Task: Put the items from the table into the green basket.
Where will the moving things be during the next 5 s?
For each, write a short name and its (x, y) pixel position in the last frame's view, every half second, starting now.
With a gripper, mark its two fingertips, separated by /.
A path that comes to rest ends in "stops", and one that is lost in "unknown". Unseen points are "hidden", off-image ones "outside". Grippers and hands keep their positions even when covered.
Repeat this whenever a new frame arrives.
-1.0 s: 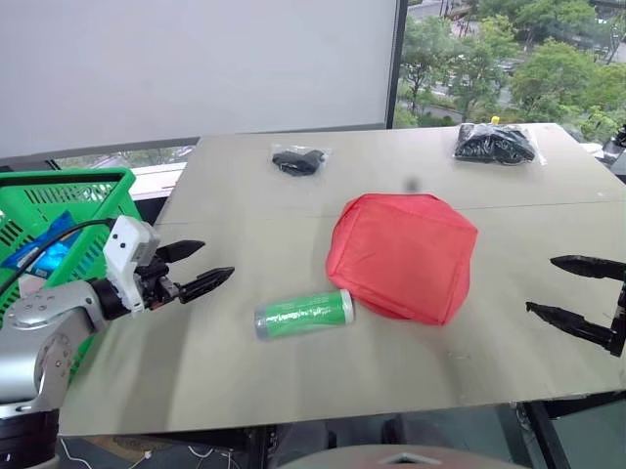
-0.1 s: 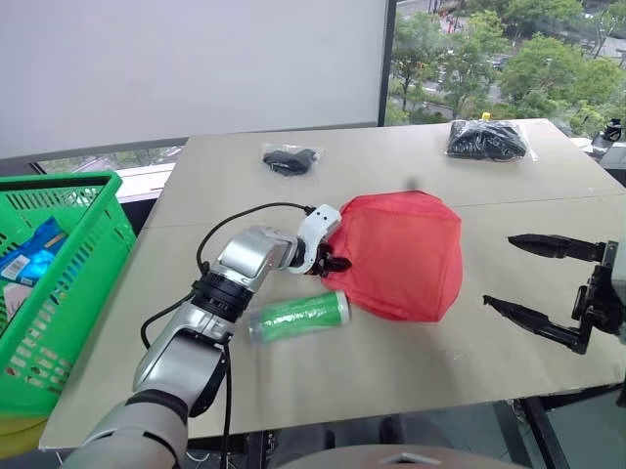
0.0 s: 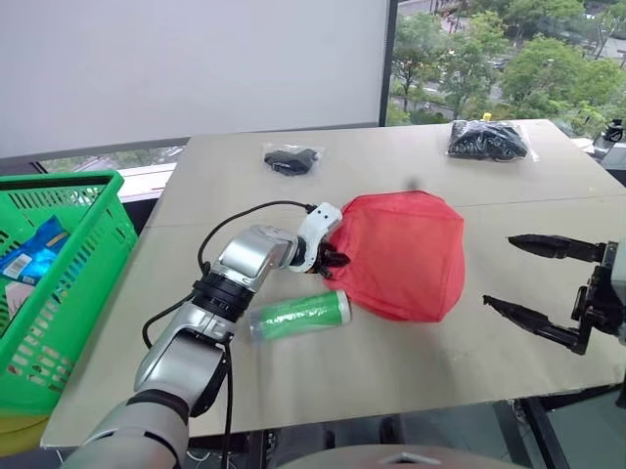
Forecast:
red fabric pouch: (395, 256) (359, 162) (152, 90) (205, 122) (259, 155) (277, 201) (277, 200) (277, 204) (291, 199) (305, 195) (309, 196)
green cylindrical roll: (299, 316) (299, 316) (311, 312) (309, 311) (308, 311) (302, 313) (302, 312) (255, 293) (144, 241) (33, 190) hidden
purple tissue pack: hidden (404, 231) (420, 234) (418, 234) (416, 234) (406, 233) (406, 233) (409, 233) (420, 234) (432, 235) (437, 238)
left gripper: (346, 256)/(350, 260) (303, 176)/(308, 180) (76, 29)/(80, 37) (146, 78)/(150, 85) (216, 127)/(220, 132) (268, 199)/(274, 212) (290, 273)/(299, 307) (253, 280)/(264, 310) (140, 228)/(155, 249) (27, 176)/(47, 188) (218, 143)/(228, 149)
right gripper: (507, 238)/(483, 298) (495, 223)/(469, 282) (457, 182)/(433, 245) (455, 189)/(430, 251) (453, 196)/(427, 256) (457, 219)/(437, 280) (457, 264)/(454, 330) (446, 260)/(449, 331) (423, 215)/(425, 295) (399, 170)/(400, 259) (416, 189)/(409, 264)

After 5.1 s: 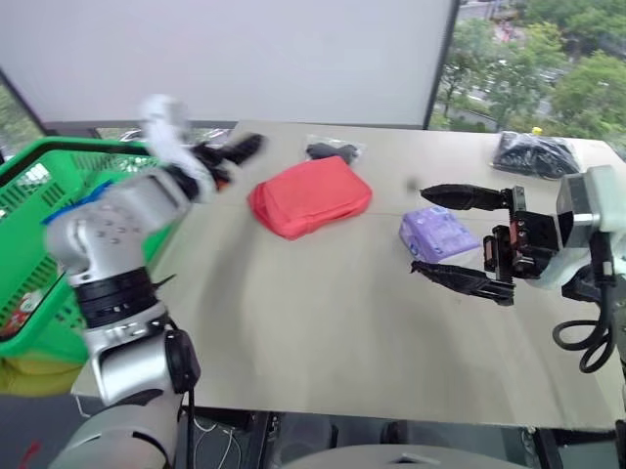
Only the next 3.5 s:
red fabric pouch: (310, 196) (276, 205) (264, 209) (261, 210) (280, 203) (305, 198) (314, 199) (281, 204)
purple tissue pack: (438, 238) (408, 234) (396, 232) (386, 231) (179, 93) (23, 142) hidden (14, 281)
left gripper: (256, 137)/(264, 141) (381, 217)/(389, 226) (391, 228)/(400, 239) (379, 230)/(385, 238) (179, 106)/(191, 117) (28, 147)/(53, 154) (124, 140)/(166, 135) (288, 194)/(313, 214)
right gripper: (420, 192)/(411, 265) (473, 228)/(452, 287) (488, 237)/(463, 290) (486, 238)/(460, 286) (391, 178)/(371, 252) (388, 188)/(374, 259) (428, 203)/(409, 258) (511, 226)/(479, 262)

